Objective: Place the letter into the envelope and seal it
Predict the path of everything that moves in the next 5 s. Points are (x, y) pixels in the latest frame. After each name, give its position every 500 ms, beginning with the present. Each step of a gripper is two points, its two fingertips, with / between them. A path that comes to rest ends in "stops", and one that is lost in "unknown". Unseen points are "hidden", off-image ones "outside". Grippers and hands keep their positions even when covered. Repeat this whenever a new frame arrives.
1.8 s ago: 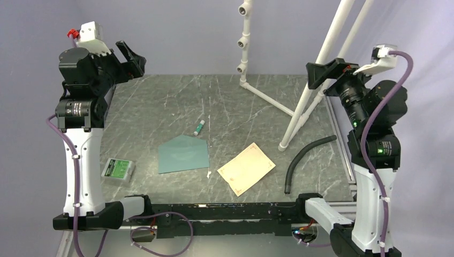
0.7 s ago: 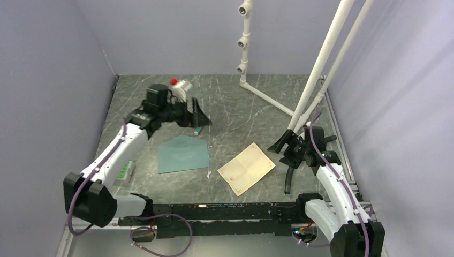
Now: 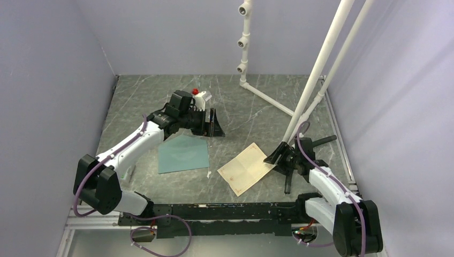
cream paper letter: (246, 169) (254, 152) (255, 119) (250, 97) (240, 98) (230, 103) (223, 116) (220, 127) (229, 117) (227, 111) (222, 117)
robot's left gripper: (212, 133)/(224, 135) (209, 125)/(223, 128) (208, 97)/(224, 101) (219, 87)/(229, 96) (228, 98)/(228, 98) (225, 96)/(225, 96) (221, 113)/(221, 113) (217, 120)/(217, 120) (198, 91)/(211, 100) (194, 100)/(206, 110) (215, 105)/(216, 116)
robot's right gripper: (265, 160)/(274, 167) (270, 152)/(270, 152) (274, 103)/(274, 103) (271, 82)/(271, 82) (271, 85)/(271, 85) (266, 113)/(268, 98) (246, 111)/(253, 93) (238, 127)/(239, 123) (243, 120)/(243, 120) (237, 114)/(237, 114) (227, 113)/(227, 113)

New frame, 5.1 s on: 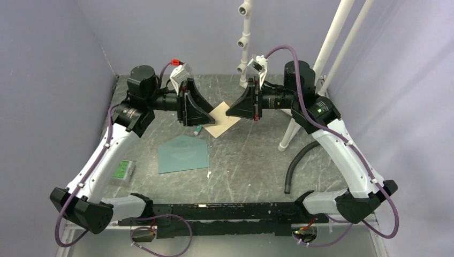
cream paper letter: (221, 119) (217, 119) (217, 98) (216, 86) (215, 86) (213, 86) (214, 90) (219, 103) (213, 113) (193, 119) (186, 128)
robot's left gripper: (216, 111)/(215, 120) (215, 118)/(215, 118) (212, 96)/(212, 96) (214, 82)/(214, 82) (215, 83)/(214, 83) (210, 80)/(210, 80) (207, 83)/(209, 83) (165, 135)/(182, 125) (149, 152)/(163, 140) (148, 157)/(162, 145) (148, 168)/(162, 153)
robot's right gripper: (226, 112)/(226, 112) (223, 110)/(223, 110) (230, 100)/(238, 92) (223, 86)/(223, 86) (221, 88)/(221, 88) (218, 95)/(219, 92) (215, 88)/(215, 88) (222, 105)/(222, 105) (214, 117)/(214, 117) (189, 121)/(189, 120) (189, 133)/(189, 133)

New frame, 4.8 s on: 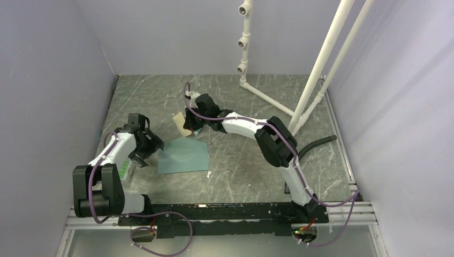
cream paper letter: (182, 124) (194, 138) (206, 146) (205, 146) (200, 149) (199, 156) (196, 160) stops
teal envelope: (183, 156) (185, 163) (186, 166) (188, 166) (188, 166) (187, 166) (187, 166) (187, 166) (188, 166) (189, 165) (192, 164)
robot's left gripper: (147, 164)/(161, 150) (151, 174)/(164, 159) (159, 179)/(170, 165) (166, 168)/(174, 160) (167, 165)/(176, 155) (173, 175)/(177, 170) (174, 174)/(179, 169) (169, 177)/(180, 165) (173, 176)/(183, 164) (173, 176)/(183, 164) (169, 175)/(179, 164)
robot's right gripper: (184, 127)/(185, 127) (198, 141)/(198, 141) (209, 156)/(209, 156) (207, 141)/(207, 141) (203, 152)/(203, 152) (203, 159)/(203, 159) (199, 161)/(199, 161) (199, 159)/(199, 159) (196, 162)/(196, 162) (191, 163)/(192, 163) (193, 161)/(201, 160)

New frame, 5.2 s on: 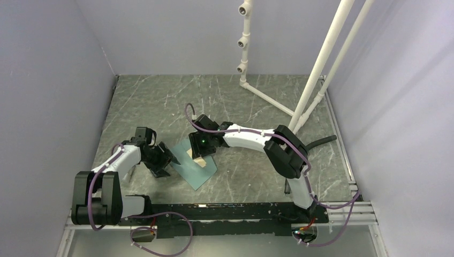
green and white glue stick: hidden hidden hidden hidden (199, 128) (199, 128) (199, 128) (199, 125) (199, 120) (195, 97) (190, 102)
robot's left gripper: (169, 174)/(179, 164) (172, 171)/(179, 164) (175, 170)/(178, 167) (177, 169)/(180, 166) (164, 165)/(176, 153) (157, 140)/(173, 129) (153, 144)/(169, 134) (151, 144)/(168, 135) (158, 142)/(174, 133) (182, 117)/(190, 110) (189, 105)/(192, 101)
robot's right gripper: (193, 158)/(201, 156) (192, 155)/(199, 152) (192, 157)/(198, 155) (189, 161)/(195, 159) (202, 135)/(209, 134) (200, 116)/(213, 115) (192, 123)/(204, 121) (200, 125)/(205, 125) (202, 126)/(205, 126) (192, 88)/(196, 89) (186, 95)/(190, 96)

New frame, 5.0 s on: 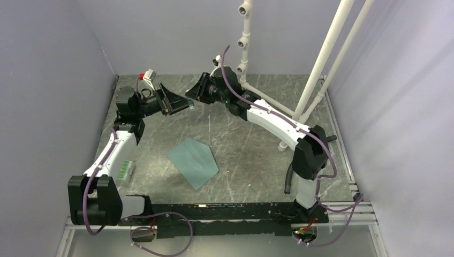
green and white glue stick: (190, 102) (187, 104) (190, 106) (192, 108) (192, 109) (193, 109) (195, 111) (196, 115) (194, 119) (192, 124) (192, 124)
robot's left gripper: (189, 105)/(192, 101) (190, 107)/(193, 103) (190, 112)/(191, 112) (194, 115)/(195, 116) (196, 113)/(197, 115) (195, 114)/(196, 116) (197, 114)/(198, 116) (195, 132)/(196, 134) (195, 129)/(196, 131) stops
robot's right gripper: (187, 95)/(190, 96) (182, 96)/(184, 98) (183, 99)/(188, 101) (190, 99)/(198, 100) (192, 102)/(199, 102) (191, 102)/(194, 102) (201, 103)/(204, 103) (214, 91)/(214, 91) (195, 117)/(203, 113) (195, 122)/(199, 120) (195, 122)/(198, 121)

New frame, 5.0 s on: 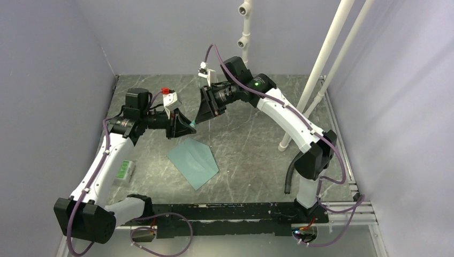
green and white glue stick: (192, 124) (194, 124) (197, 125) (197, 132) (194, 130) (194, 129) (195, 127) (197, 114) (198, 104) stops
small white glue cap: hidden hidden hidden (214, 99) hidden hidden (246, 142) stops
robot's left gripper: (195, 128)/(196, 130) (196, 127)/(197, 130) (199, 127)/(199, 130) (196, 137)/(196, 140) (193, 134)/(194, 136) (194, 133)/(195, 136) (195, 133)/(195, 135) (197, 122)/(198, 124) (200, 107)/(201, 109) (200, 105)/(201, 107) (199, 104)/(202, 110)
robot's right gripper: (195, 122)/(198, 121) (199, 120)/(200, 120) (204, 120)/(205, 119) (209, 104)/(211, 103) (232, 121)/(235, 121) (247, 143)/(250, 142) (243, 142)/(251, 141) (229, 121)/(241, 120) (207, 90)/(216, 90) (192, 98)/(198, 97) (193, 97)/(195, 97)

